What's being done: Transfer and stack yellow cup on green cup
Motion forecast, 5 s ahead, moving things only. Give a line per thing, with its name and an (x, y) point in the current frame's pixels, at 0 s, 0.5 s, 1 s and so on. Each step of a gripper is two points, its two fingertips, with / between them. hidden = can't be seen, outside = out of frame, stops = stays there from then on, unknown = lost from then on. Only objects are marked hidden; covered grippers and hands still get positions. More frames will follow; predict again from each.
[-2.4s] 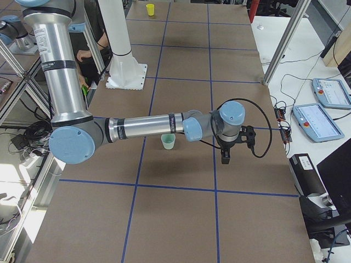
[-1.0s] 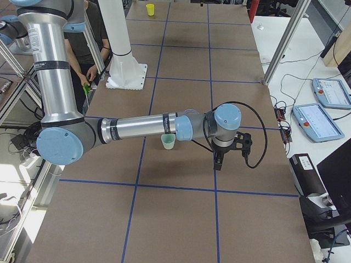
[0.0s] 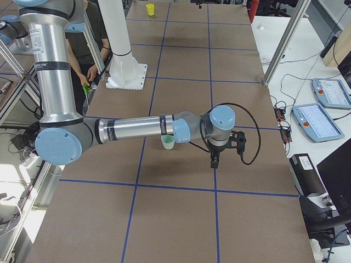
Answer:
robot's left gripper: (198, 5)/(200, 8) (191, 17)/(197, 20) (181, 15)/(189, 18) (170, 14)/(179, 16) (162, 12)/(171, 12) (155, 13)/(164, 12) (151, 12)/(158, 11) (150, 10)/(157, 8) stops
robot's right gripper: (215, 147)/(213, 165) (213, 146)/(213, 164) (210, 145)/(211, 162) (209, 143)/(209, 160) (208, 141)/(209, 158) (207, 141)/(208, 157) (206, 141)/(207, 158) (206, 141)/(207, 157) (205, 139)/(207, 156) (206, 137)/(207, 153) (206, 134)/(206, 150)

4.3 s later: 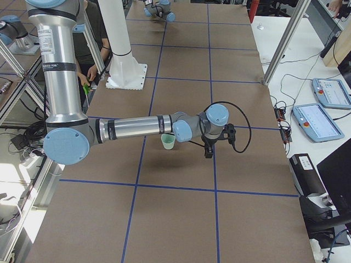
yellow cup: hidden hidden hidden hidden hidden hidden hidden hidden hidden (202, 1) (205, 10)
robot's left gripper: (149, 10)/(156, 8) (148, 10)/(155, 8) (147, 10)/(154, 8) (147, 10)/(153, 8) (146, 7)/(151, 5) (147, 1)/outside outside outside/(166, 1) outside outside (205, 4)/(210, 8)
robot's right gripper: (205, 138)/(207, 154) (206, 134)/(206, 151) (206, 134)/(206, 150) (206, 133)/(206, 149) (206, 133)/(206, 149) (206, 134)/(206, 150) (206, 134)/(206, 150) (208, 131)/(207, 147) (208, 129)/(207, 145) (210, 127)/(210, 143) (217, 123)/(216, 138)

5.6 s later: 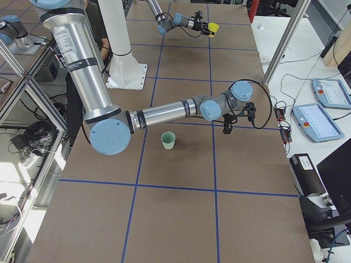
yellow cup: (213, 30) (208, 47) (203, 61) (195, 68) (192, 70) (190, 70) (188, 70) (188, 70) (187, 70) (187, 70) hidden
robot's left gripper: (214, 28)/(215, 32) (212, 47)/(209, 52) (206, 64)/(200, 68) (199, 70)/(191, 73) (195, 71)/(188, 73) (194, 70)/(186, 72) stops
robot's right gripper: (224, 116)/(225, 131) (226, 102)/(227, 116) (217, 81)/(219, 95) (207, 71)/(209, 84) (201, 65)/(203, 77) (199, 64)/(201, 75) (195, 65)/(198, 76) (192, 66)/(195, 76) (190, 68)/(192, 77) (190, 70)/(191, 74) (189, 71)/(190, 74)

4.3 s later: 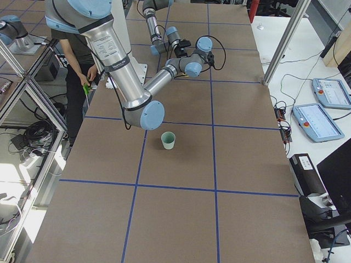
yellow cup: (187, 70) hidden hidden hidden hidden (198, 96) (190, 108) (182, 119) (175, 130) (172, 132) (171, 134)
robot's left gripper: (193, 70)/(185, 72) (193, 70)/(185, 72) (193, 70)/(184, 72) (193, 68)/(182, 71) (194, 68)/(183, 70) (197, 66)/(186, 70) (198, 65)/(188, 69) stops
robot's right gripper: (190, 70)/(191, 75) (189, 70)/(191, 74) (189, 71)/(189, 72) (189, 73)/(189, 74) (197, 78)/(197, 78) (197, 102)/(197, 103) (180, 125)/(180, 125) (175, 129)/(175, 129) (172, 132)/(171, 133) (168, 134)/(168, 135) (166, 135)/(166, 136)

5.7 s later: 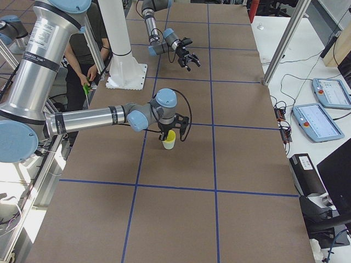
robot's left gripper: (199, 65)/(190, 69) (211, 61)/(205, 68) (226, 51)/(223, 60) (233, 33)/(232, 42) (228, 18)/(226, 24) (222, 2)/(220, 6) outside outside outside stops
robot's right gripper: (166, 136)/(165, 138) (173, 128)/(170, 138) (196, 119)/(193, 133) (214, 116)/(212, 130) (226, 122)/(224, 137) (229, 133)/(228, 149) (227, 142)/(225, 159) (225, 146)/(224, 163) (223, 150)/(221, 168) (223, 151)/(221, 169) (222, 153)/(220, 170)

